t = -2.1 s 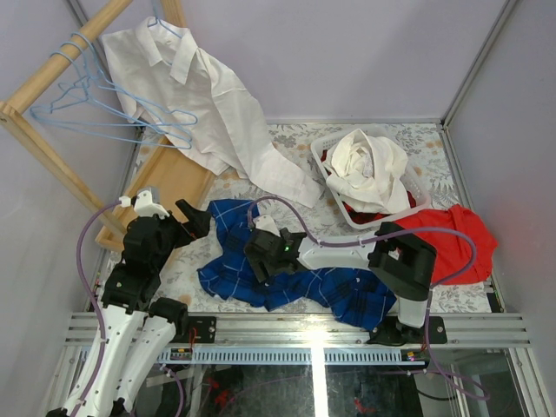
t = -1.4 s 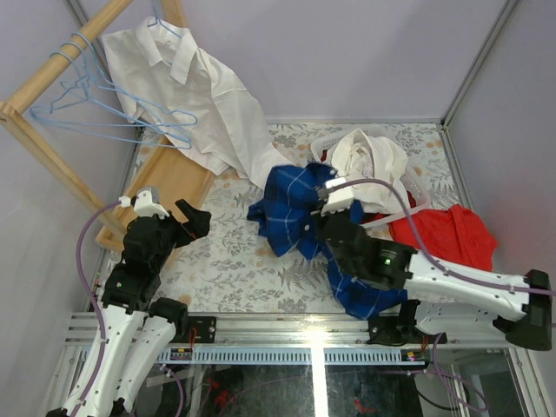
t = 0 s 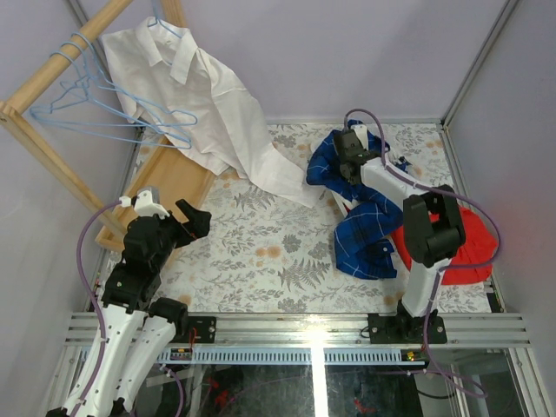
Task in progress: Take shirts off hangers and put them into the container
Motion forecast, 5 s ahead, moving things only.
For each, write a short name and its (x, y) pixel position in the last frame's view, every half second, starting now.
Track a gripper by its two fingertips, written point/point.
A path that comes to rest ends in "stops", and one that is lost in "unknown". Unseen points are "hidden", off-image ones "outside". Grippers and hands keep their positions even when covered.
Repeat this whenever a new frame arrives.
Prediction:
blue plaid shirt: (363, 200) (365, 199) (366, 198) (366, 198) (366, 197) (366, 196) (366, 196) (366, 196) (366, 196) (365, 192) (365, 188)
robot's right gripper: (362, 174)/(364, 174) (354, 140)/(383, 141) (313, 184)/(338, 176) (333, 171)/(334, 170) (346, 186)/(353, 184) (345, 169)/(373, 165) (350, 222)/(376, 223) (346, 252)/(371, 254) (337, 263)/(363, 264) (346, 263)/(359, 264) (350, 247)/(350, 247)

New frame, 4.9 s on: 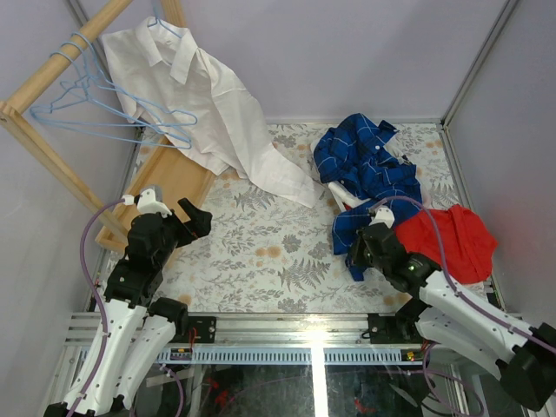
blue plaid shirt: (365, 189) (365, 177) (365, 170) stops
robot's right gripper: (350, 250)/(350, 250) (353, 231)/(353, 231) (362, 160)/(362, 160) (357, 179)/(365, 179) (354, 171)/(375, 172) (350, 202)/(370, 202) (338, 174)/(362, 171) (309, 176)/(323, 163) (302, 172)/(312, 156) (291, 147)/(311, 132) (270, 126)/(288, 113)

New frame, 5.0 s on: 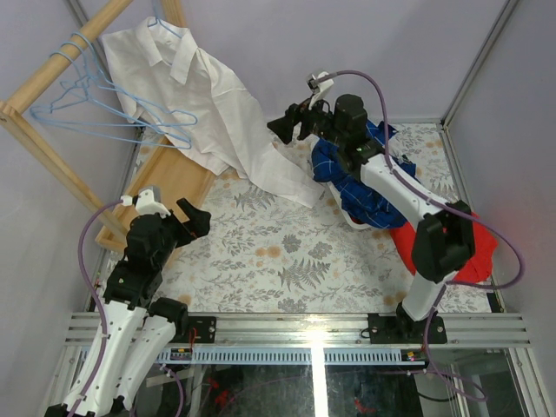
white collared shirt: (204, 111) (204, 111) (204, 116) (204, 121) (204, 125) (202, 125) (200, 123) (214, 128) (238, 149) (263, 169) (269, 191)
light blue wire hanger: (162, 46) (162, 46) (161, 49) (161, 51) (161, 53) (160, 53) (158, 52) (178, 61) (215, 92) (252, 124) (263, 163)
robot's right gripper: (267, 124)/(285, 111) (232, 98)/(248, 85) (219, 104)/(222, 101) (205, 133)/(205, 133) (201, 119)/(218, 99) (198, 99)/(215, 84) (207, 95)/(207, 95) (218, 63)/(218, 63) (265, 106)/(265, 106) (305, 146)/(305, 146) (311, 189)/(311, 189)

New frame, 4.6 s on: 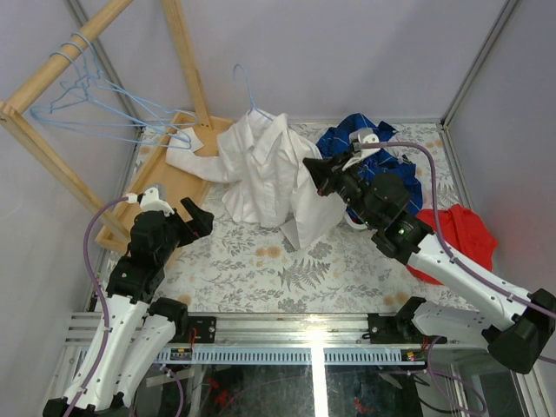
white collared shirt: (269, 175) (269, 198) (269, 218) (268, 225) (268, 228) (267, 231) stops
light blue wire hanger: (262, 132) (264, 174) (263, 206) (260, 217) (253, 226) (248, 233) (246, 236) (245, 237) stops
robot's left gripper: (184, 224)/(211, 214) (184, 224)/(211, 214) (184, 224)/(211, 214) (184, 224)/(211, 214) (185, 223)/(211, 214) (197, 221)/(222, 216) (221, 218)/(236, 216) (221, 224)/(236, 217) (227, 219)/(235, 215) (232, 215)/(236, 214) (234, 216)/(234, 216)
robot's right gripper: (306, 158)/(306, 158) (311, 193)/(311, 193) (312, 211)/(312, 211) (311, 235)/(311, 235) (305, 240)/(305, 240) (305, 252)/(305, 252) (305, 259)/(305, 259) stops

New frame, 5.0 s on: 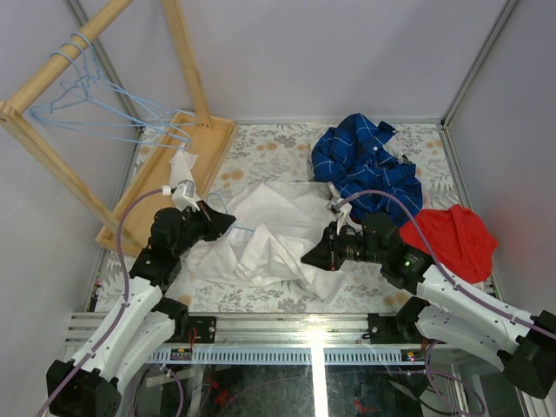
light blue wire hanger: (242, 237) (229, 235) (227, 236) (226, 238) (226, 237) (224, 236) (224, 237) (228, 238) (232, 239) (234, 238) (231, 235)
robot's left gripper: (234, 215)/(234, 215) (219, 213)/(219, 213) (217, 216)/(217, 216) (217, 218)/(217, 218) (218, 219)/(218, 219) (213, 217)/(213, 217) (210, 217)/(210, 217) (211, 217)/(211, 217) (223, 220)/(223, 220) (223, 221)/(223, 221) (212, 217)/(212, 217)
robot's right gripper: (301, 259)/(303, 257) (302, 250)/(312, 236) (280, 250)/(284, 244) (286, 243)/(286, 243) (300, 234)/(300, 234) (319, 234)/(319, 234) (287, 237)/(298, 227) (283, 239)/(283, 239) (302, 240)/(302, 240) (310, 236)/(310, 236) (334, 237)/(336, 236)

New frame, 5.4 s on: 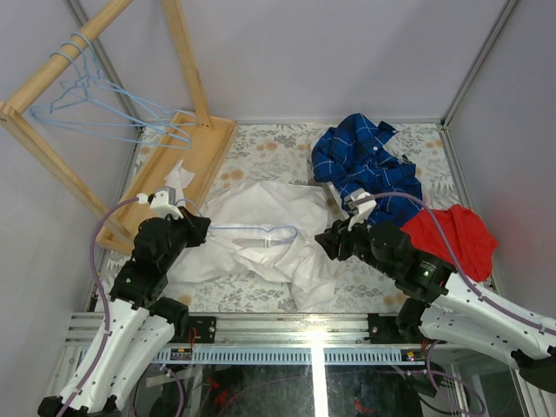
white collared shirt: (256, 234) (256, 234) (256, 234) (256, 235) (256, 235) (257, 235) (263, 232) (264, 231) stops
light blue wire hanger: (225, 235) (225, 235) (226, 237) (228, 240) (230, 244) (233, 243) (246, 229) (256, 218) (265, 207) (276, 198) (286, 191)
robot's left gripper: (207, 218)/(207, 218) (207, 219)/(207, 219) (209, 220)/(209, 220) (221, 223)/(221, 223) (220, 223)/(220, 223) (210, 222)/(226, 222) (206, 221)/(228, 221) (216, 226)/(228, 225) (217, 223)/(217, 223) (213, 221)/(213, 221) (212, 220)/(212, 220)
robot's right gripper: (315, 236)/(324, 231) (295, 245)/(296, 244) (306, 248)/(318, 242) (289, 247)/(301, 233) (288, 258)/(292, 253) (292, 256)/(292, 256) (304, 244)/(304, 244) (314, 234)/(314, 234) (322, 229)/(322, 229) (339, 221)/(339, 221) (343, 218)/(343, 218)

